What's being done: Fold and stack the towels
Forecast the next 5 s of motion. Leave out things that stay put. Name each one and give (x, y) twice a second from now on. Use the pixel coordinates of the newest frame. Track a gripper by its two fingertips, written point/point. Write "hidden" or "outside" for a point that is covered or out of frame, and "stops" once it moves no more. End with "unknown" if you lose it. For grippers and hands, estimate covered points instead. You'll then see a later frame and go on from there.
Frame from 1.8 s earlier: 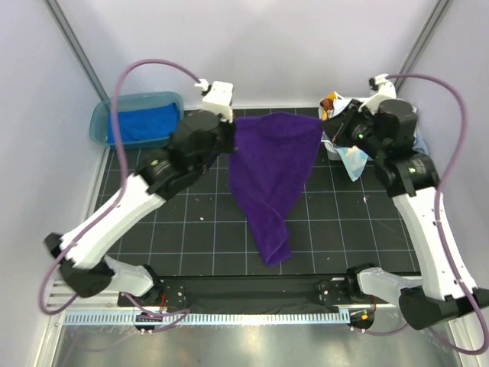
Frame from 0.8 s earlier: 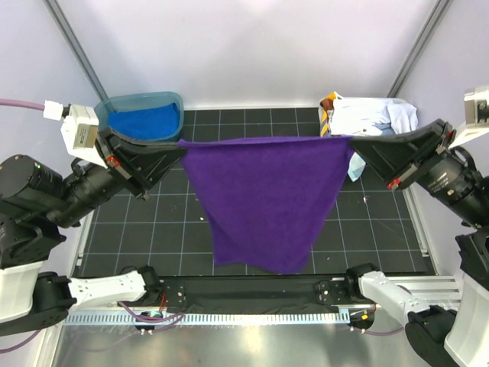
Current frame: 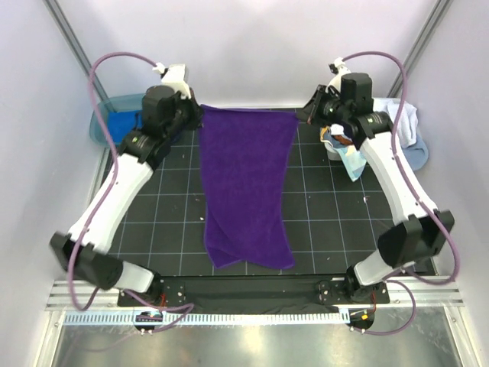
purple towel: (247, 186) (247, 148) (249, 150) (255, 171) (256, 193) (252, 187) (251, 172) (251, 181) (251, 189) (251, 195) (251, 200)
robot's left gripper: (202, 110)/(202, 110) (199, 99)/(199, 99) (195, 107)/(195, 107) (169, 120)/(169, 120) (203, 107)/(203, 107) (215, 112)/(215, 112) (213, 101)/(213, 101) (212, 125)/(212, 125) (211, 146)/(211, 146) (212, 162)/(212, 162) (213, 171)/(213, 171)
robot's right gripper: (298, 115)/(299, 115) (308, 97)/(309, 97) (324, 102)/(325, 102) (357, 116)/(357, 116) (319, 107)/(320, 107) (290, 113)/(291, 113) (290, 102)/(290, 102) (291, 130)/(292, 131) (293, 150)/(293, 151) (296, 166)/(297, 166) (296, 178)/(297, 178)

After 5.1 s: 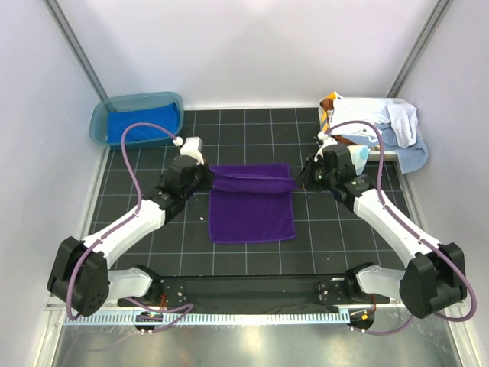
robot's left gripper: (213, 175)/(213, 175) (214, 186)/(214, 186) (211, 185)/(211, 185) (212, 201)/(212, 201) (213, 209)/(213, 209) (213, 209)/(213, 209) (211, 218)/(214, 218) (211, 221)/(216, 221) (208, 222)/(213, 221) (212, 229)/(215, 228) (213, 231)/(215, 231)
robot's right gripper: (296, 181)/(297, 181) (297, 192)/(298, 192) (298, 193)/(298, 193) (297, 206)/(298, 206) (295, 213)/(296, 213) (296, 214)/(297, 214) (294, 223)/(297, 223) (292, 221)/(298, 222) (293, 223)/(299, 224) (293, 228)/(299, 229) (295, 232)/(296, 233)

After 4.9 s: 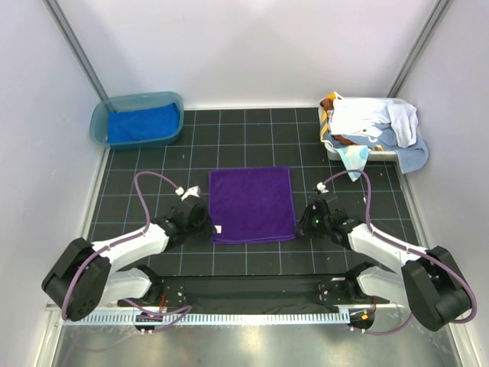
robot's left gripper: (213, 231)/(215, 230) (210, 234)/(212, 234) (204, 213)/(216, 210) (203, 177)/(210, 176) (210, 172)/(215, 172) (209, 171)/(213, 171) (207, 170)/(214, 170) (204, 159)/(218, 158) (209, 166)/(222, 166) (209, 172)/(221, 172) (209, 173)/(219, 173)
robot's right gripper: (294, 232)/(295, 232) (297, 236)/(302, 238) (294, 206)/(301, 208) (275, 177)/(278, 178) (280, 179)/(283, 180) (283, 177)/(286, 178) (290, 175)/(293, 176) stops

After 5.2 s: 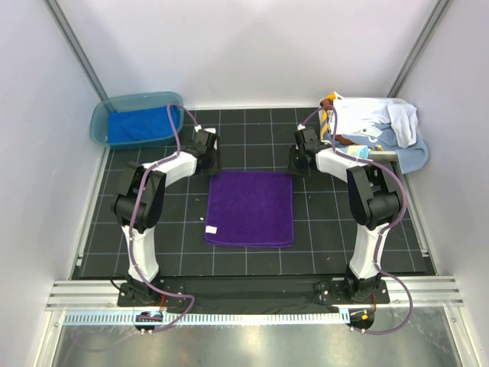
purple towel: (250, 209) (250, 208) (249, 204) (248, 195) (248, 196) (247, 202) (247, 206) (247, 208) stops
robot's left gripper: (210, 173)/(219, 172) (215, 172)/(217, 171) (217, 165)/(217, 165) (213, 155)/(213, 155) (212, 165)/(212, 165) (208, 176)/(208, 176) (206, 183)/(206, 183) (204, 193)/(204, 193) (203, 200)/(203, 200) (204, 209)/(204, 208) (197, 210)/(202, 208)
robot's right gripper: (287, 174)/(292, 175) (287, 173)/(289, 173) (287, 169)/(288, 169) (290, 158)/(291, 159) (291, 169)/(292, 169) (290, 184)/(291, 184) (291, 192)/(292, 192) (290, 200)/(291, 200) (291, 203)/(292, 203) (292, 212)/(292, 212) (291, 216)/(298, 217)

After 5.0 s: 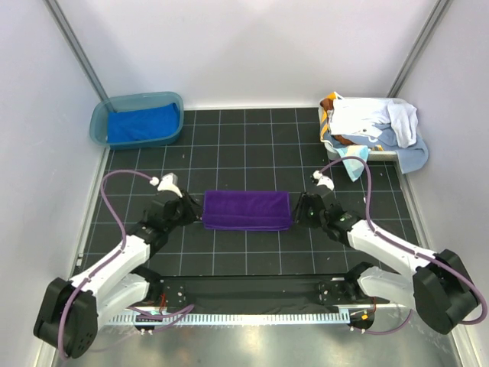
purple towel: (247, 210) (247, 210) (247, 211) (247, 211) (247, 211) (247, 211) (248, 211) (248, 207) (241, 189) (231, 165) (221, 140)
robot's left gripper: (196, 210)/(201, 208) (211, 209)/(214, 208) (209, 217)/(212, 216) (194, 205)/(207, 201) (200, 212)/(214, 208) (205, 210)/(216, 206) (211, 208)/(216, 207) (217, 198)/(217, 198) (215, 167)/(215, 167) (210, 134)/(210, 134) (201, 113)/(201, 113)
robot's right gripper: (291, 216)/(298, 217) (282, 213)/(288, 215) (282, 222)/(288, 223) (284, 215)/(292, 217) (282, 211)/(290, 211) (280, 211)/(288, 212) (280, 210)/(288, 211) (280, 209)/(288, 210) (276, 198)/(284, 198) (272, 194)/(280, 194) (267, 192)/(275, 192)

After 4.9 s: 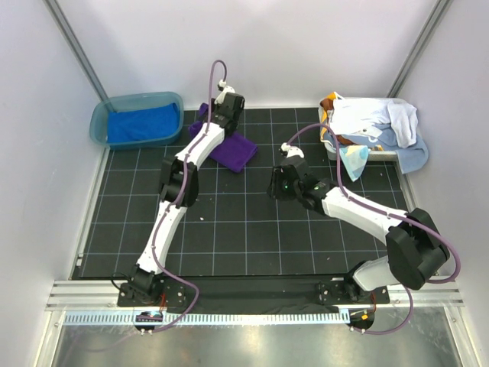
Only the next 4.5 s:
purple towel: (222, 143) (215, 130) (205, 124) (189, 119) (178, 116) (169, 115) (158, 116) (146, 122) stops
robot's left gripper: (202, 119)/(202, 119) (196, 105)/(196, 105) (186, 102)/(186, 102) (167, 100)/(167, 100) (153, 103)/(153, 103) (140, 108)/(140, 108) (128, 109)/(128, 109) (114, 114)/(117, 113) (113, 121)/(127, 117) (149, 112)/(164, 108)
robot's right gripper: (268, 192)/(275, 192) (267, 192)/(274, 192) (266, 193)/(273, 193) (267, 194)/(273, 194) (267, 194)/(273, 194) (265, 198)/(271, 198) (264, 199)/(270, 199) (263, 200)/(269, 200) (262, 201)/(268, 200) (265, 194)/(272, 193)

